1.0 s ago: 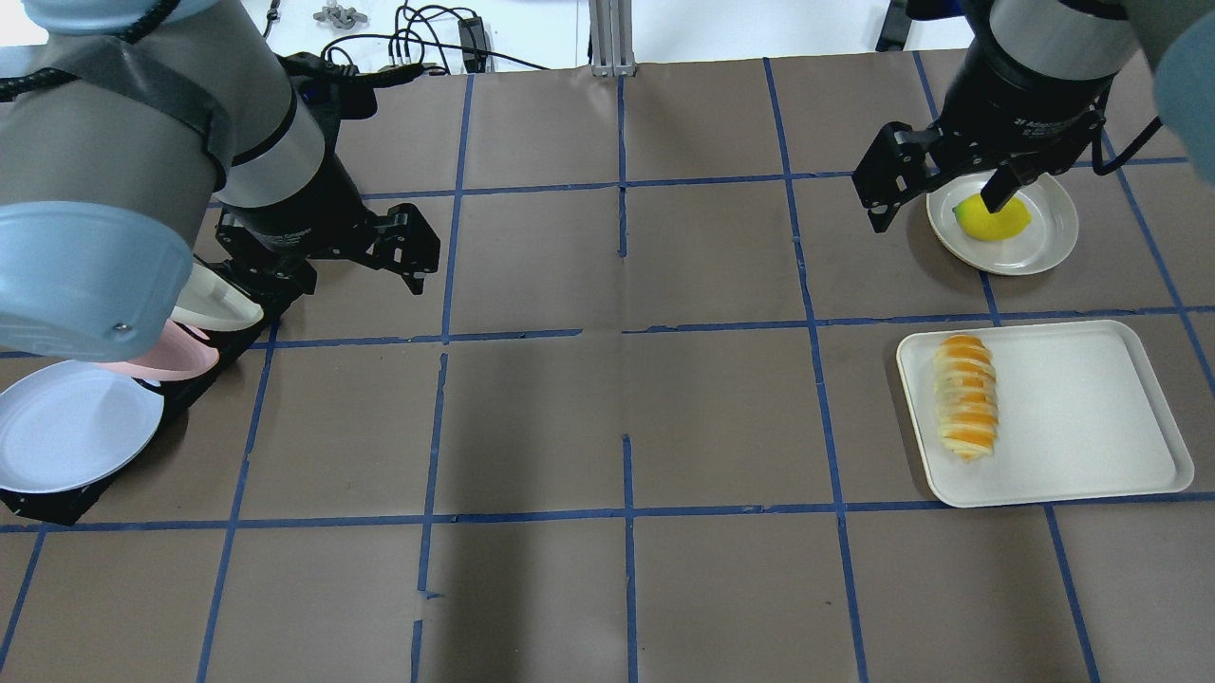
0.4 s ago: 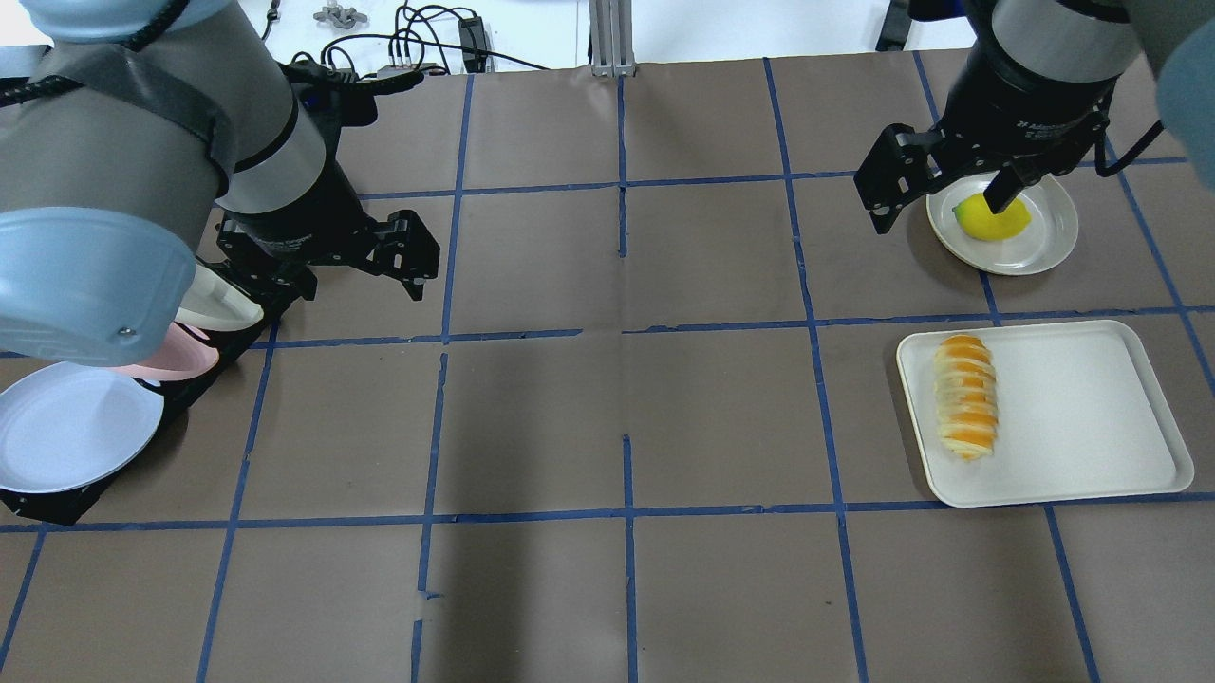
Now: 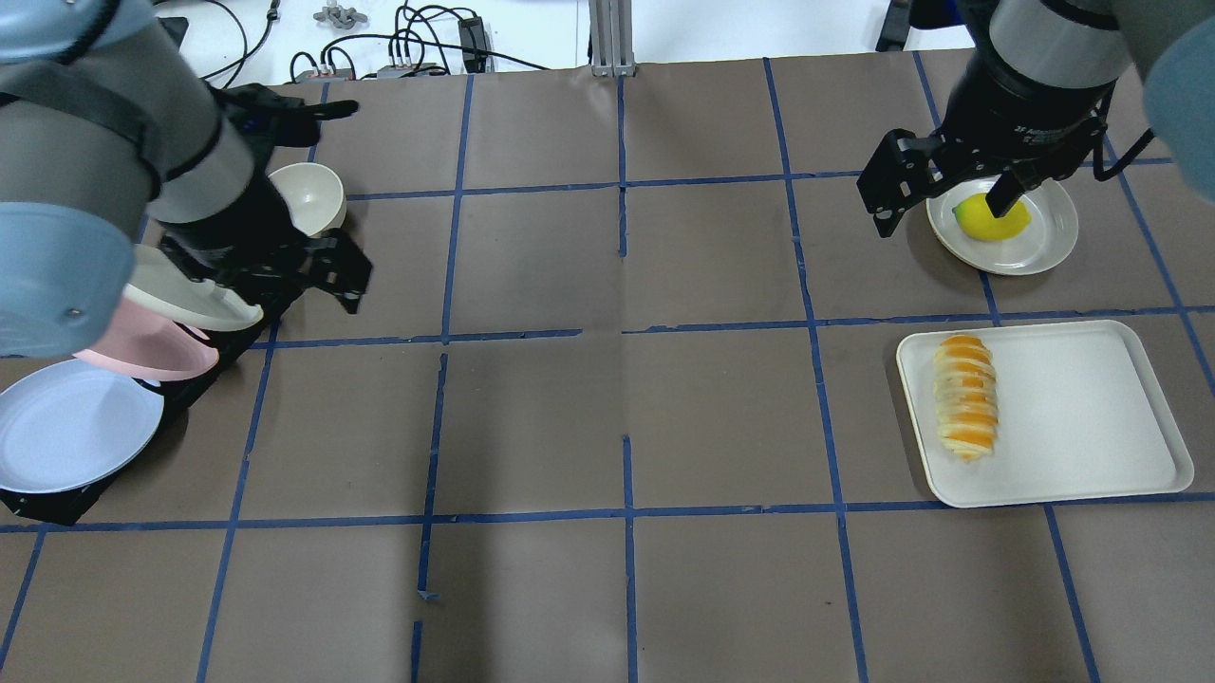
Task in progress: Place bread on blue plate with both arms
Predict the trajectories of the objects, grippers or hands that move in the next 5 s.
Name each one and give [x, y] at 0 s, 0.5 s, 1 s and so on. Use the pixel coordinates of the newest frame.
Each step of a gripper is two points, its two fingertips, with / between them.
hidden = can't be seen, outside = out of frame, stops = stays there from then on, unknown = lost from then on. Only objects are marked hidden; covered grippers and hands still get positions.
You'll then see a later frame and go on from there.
blue plate: [72, 425] [72, 425] [72, 425] [72, 425] [72, 425] [72, 425] [52, 425] [14, 412] [54, 406] [211, 389] [433, 359]
striped bread roll: [964, 397] [964, 397] [964, 397] [964, 397] [964, 397] [958, 403] [960, 406] [962, 409] [974, 390] [961, 352] [924, 308]
robot's left gripper: [264, 303]/[357, 309] [36, 332]/[127, 334] outside outside outside/[27, 404] [18, 392]/[45, 408] [17, 392]/[22, 394] outside outside [167, 344]/[171, 344] [398, 326]/[402, 326]
robot's right gripper: [883, 227]/[987, 210] [949, 264]/[1041, 263] [969, 318]/[1056, 325] [948, 342]/[1027, 350] [927, 357]/[998, 364] [917, 377]/[987, 385] [926, 380]/[992, 389] [947, 384]/[966, 386] [963, 364]/[975, 365] [964, 312]/[975, 313] [913, 268]/[922, 268]

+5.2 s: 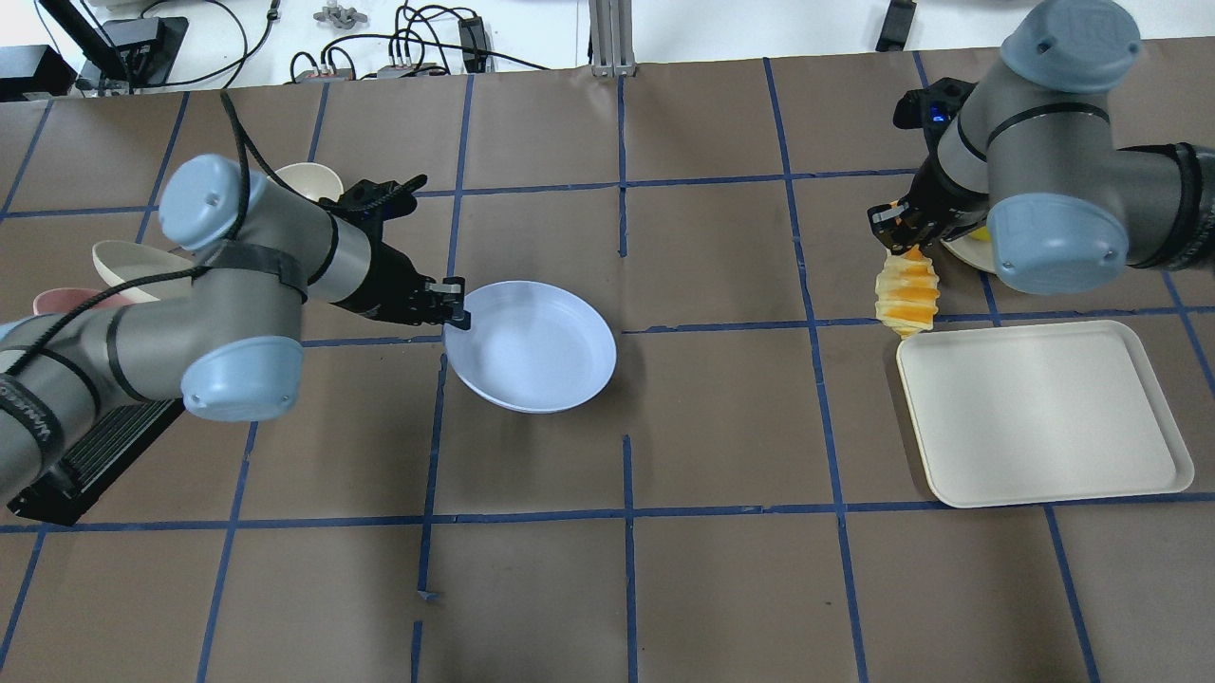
blue plate: [530, 345] [604, 339] [623, 336] stops
striped bread roll: [907, 288] [891, 278] [846, 283] [755, 310] [686, 329] [646, 339] [640, 349] [633, 344] stops
robot's left gripper: [459, 325]/[464, 324] [535, 310]/[540, 308] [513, 308]/[555, 297] [390, 308]/[448, 316] [211, 300]/[276, 315] [136, 266]/[211, 278] [233, 268]/[310, 274] [262, 272]/[340, 276] [276, 283]/[358, 283] [264, 264]/[356, 269] [263, 292]/[357, 297]
robot's right gripper: [897, 255]/[905, 255] [878, 244]/[887, 243] [834, 249]/[843, 247] [752, 275]/[760, 275] [685, 295]/[693, 294] [639, 309]/[647, 308] [635, 322]/[644, 321] [613, 320]/[661, 317] [617, 307]/[685, 302] [709, 254]/[785, 251] [817, 251]/[911, 247]

